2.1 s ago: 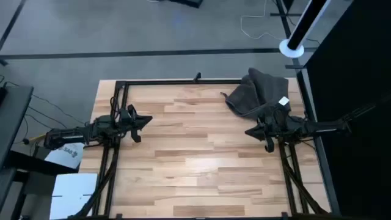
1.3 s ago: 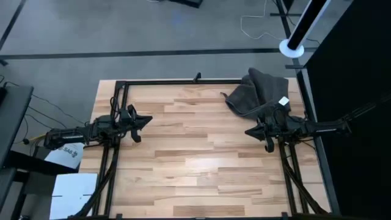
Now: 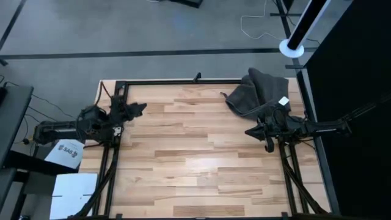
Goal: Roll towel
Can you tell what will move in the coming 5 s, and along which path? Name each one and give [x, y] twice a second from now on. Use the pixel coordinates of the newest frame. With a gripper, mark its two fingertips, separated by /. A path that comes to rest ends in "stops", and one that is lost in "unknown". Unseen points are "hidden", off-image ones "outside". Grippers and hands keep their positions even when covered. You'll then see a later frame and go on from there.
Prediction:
dark grey towel: [258, 96] [258, 96] [258, 96] [258, 96] [259, 96] [255, 101] [238, 114] [215, 122] [210, 123] [200, 127] [198, 127]
robot's left gripper: [148, 105]/[148, 105] [204, 92]/[204, 92] [232, 96]/[233, 98] [233, 96]/[238, 101] [230, 101]/[235, 104] [246, 97]/[246, 97] [219, 95]/[219, 95] [199, 117]/[199, 118] [189, 134]/[189, 134] [166, 143]/[166, 144] [164, 136]/[166, 138]
robot's right gripper: [245, 132]/[245, 132] [245, 132]/[245, 132] [245, 132]/[245, 132] [245, 132]/[245, 132] [245, 132]/[245, 132] [245, 132]/[245, 132] [245, 132]/[245, 132] [245, 132]/[245, 132] [249, 121]/[249, 121] [229, 132]/[229, 131] [222, 147]/[221, 144]

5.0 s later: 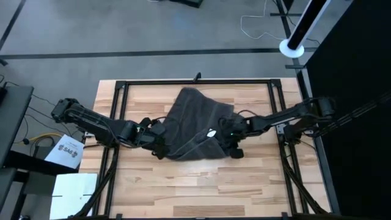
dark grey towel: [198, 127] [194, 129] [192, 131] [192, 134] [192, 137] [192, 137] [192, 137] [193, 137] [192, 136] [194, 130] [202, 118]
robot's left gripper: [164, 135]/[166, 138] [172, 133]/[173, 135] [185, 126]/[187, 131] [198, 135]/[199, 144] [205, 153]/[203, 158] [201, 158]/[201, 158] [188, 154]/[188, 154] [177, 152]/[177, 153] [176, 152]/[176, 153] [169, 123]/[169, 124] [153, 80]/[153, 81]
robot's right gripper: [221, 148]/[220, 145] [203, 146]/[203, 146] [204, 146]/[204, 146] [206, 150]/[206, 150] [206, 151]/[206, 151] [206, 148]/[206, 148] [209, 143]/[207, 138] [221, 145]/[216, 138] [220, 137]/[219, 132] [225, 109]/[225, 109] [258, 92]/[258, 92]

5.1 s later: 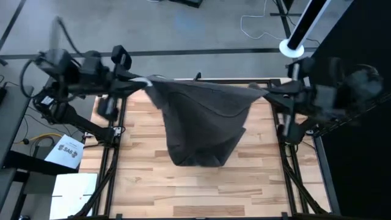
dark grey towel: [204, 116] [204, 116] [204, 116] [205, 116] [205, 120] [205, 124] [203, 115] [201, 110] [204, 130] [200, 103] [198, 92]
robot's left gripper: [145, 80]/[145, 82] [106, 93]/[104, 95] [160, 39]/[161, 40] [165, 55]/[166, 56] [170, 82]/[170, 83] [141, 84]/[140, 86] [156, 39]/[157, 40] [150, 99]/[150, 100] [114, 96]/[113, 97] [128, 37]/[128, 38] [111, 44]/[110, 46]
robot's right gripper: [266, 94]/[266, 94] [307, 122]/[307, 122] [252, 44]/[252, 44] [240, 58]/[240, 58] [235, 86]/[235, 86] [280, 97]/[280, 97] [238, 48]/[238, 48] [268, 109]/[268, 109] [300, 103]/[300, 103] [275, 42]/[275, 42] [306, 57]/[306, 57]

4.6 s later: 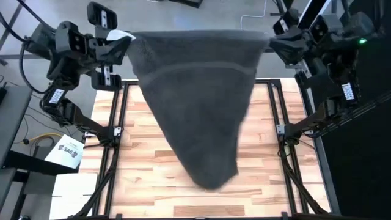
dark grey towel: [199, 95] [198, 92] [185, 94] [140, 119] [160, 138] [164, 145] [166, 141] [166, 142] [164, 146] stops
robot's left gripper: [126, 36]/[126, 37] [110, 44]/[109, 46] [85, 49]/[84, 51] [118, 32]/[118, 33] [183, 76]/[183, 76] [171, 134]/[171, 135] [175, 80]/[176, 80] [180, 128]/[180, 129] [178, 149]/[178, 149] [178, 150]/[178, 150] [175, 164]/[175, 164]
robot's right gripper: [276, 45]/[276, 45] [309, 55]/[309, 55] [329, 61]/[329, 60] [272, 53]/[272, 53] [218, 69]/[218, 69] [220, 88]/[220, 88] [224, 83]/[224, 83] [225, 98]/[225, 98] [197, 99]/[197, 96] [184, 102]/[183, 97] [179, 120]/[178, 114]

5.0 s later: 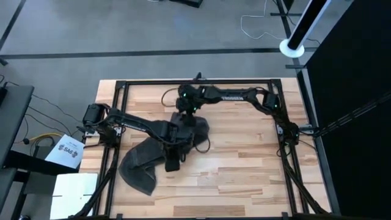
dark grey towel: [163, 149] [161, 156] [161, 154] [171, 136] [186, 136] [186, 137] [187, 139] [188, 141] [186, 138] [206, 124] [201, 115]
robot's left gripper: [175, 164]/[175, 164] [169, 171]/[169, 172] [167, 168]/[167, 168] [165, 145]/[165, 146] [173, 143]/[173, 143] [174, 143]/[174, 143] [175, 145]/[175, 145] [174, 145]/[174, 145] [181, 124]/[181, 125] [175, 111]/[175, 112] [113, 123]/[113, 124]
robot's right gripper: [179, 120]/[178, 114] [180, 132]/[178, 126] [180, 137]/[180, 137] [196, 118]/[196, 117] [214, 133]/[213, 131] [217, 130]/[215, 121] [210, 137]/[206, 130] [215, 143]/[214, 142] [222, 121]/[222, 121] [261, 121]/[261, 121] [284, 135]/[283, 134]

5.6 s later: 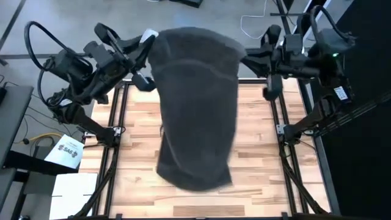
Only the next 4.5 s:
dark grey towel: [196, 104] [200, 116] [203, 121] [203, 120] [199, 129] [198, 139] [208, 149] [201, 136] [200, 122] [201, 115]
robot's left gripper: [150, 34]/[151, 35] [119, 94]/[119, 96] [116, 79]/[116, 81] [171, 43]/[172, 44] [166, 61]/[166, 62] [175, 101]/[174, 102] [116, 117]/[116, 118] [178, 58]/[178, 59] [164, 47]/[164, 47] [160, 51]/[160, 51]
robot's right gripper: [242, 60]/[241, 59] [274, 109]/[273, 108] [296, 98]/[296, 97] [220, 65]/[220, 65] [225, 66]/[226, 66] [237, 111]/[237, 110] [298, 137]/[298, 137] [227, 80]/[227, 80] [234, 60]/[234, 59] [227, 76]/[227, 76]

